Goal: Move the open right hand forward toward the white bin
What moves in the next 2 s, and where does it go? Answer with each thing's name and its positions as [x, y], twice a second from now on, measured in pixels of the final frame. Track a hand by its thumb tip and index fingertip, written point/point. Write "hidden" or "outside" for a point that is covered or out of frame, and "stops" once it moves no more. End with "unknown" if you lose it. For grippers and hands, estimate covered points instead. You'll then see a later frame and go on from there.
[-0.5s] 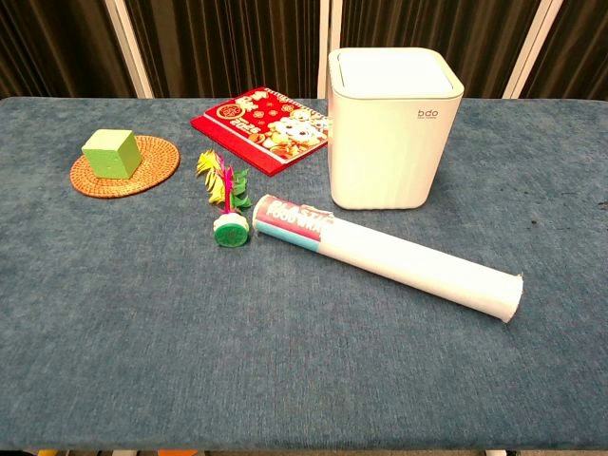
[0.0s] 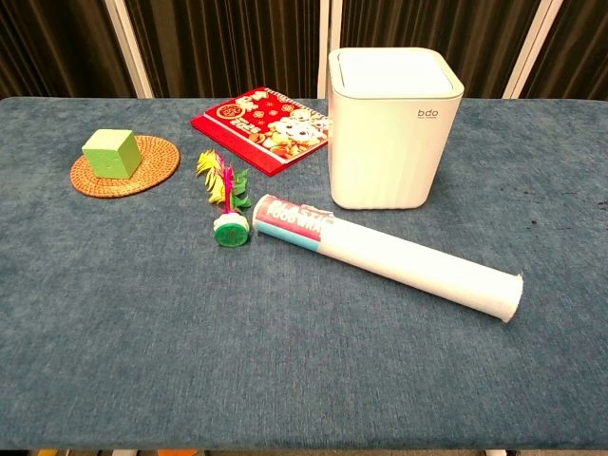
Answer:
white bin with hinged lid: [389, 126] [389, 126] [388, 126] [385, 119] [389, 107]
robot hand: outside [564, 91]/[503, 8] [454, 116]/[405, 63] [470, 95]/[426, 48] [536, 46]/[494, 0]

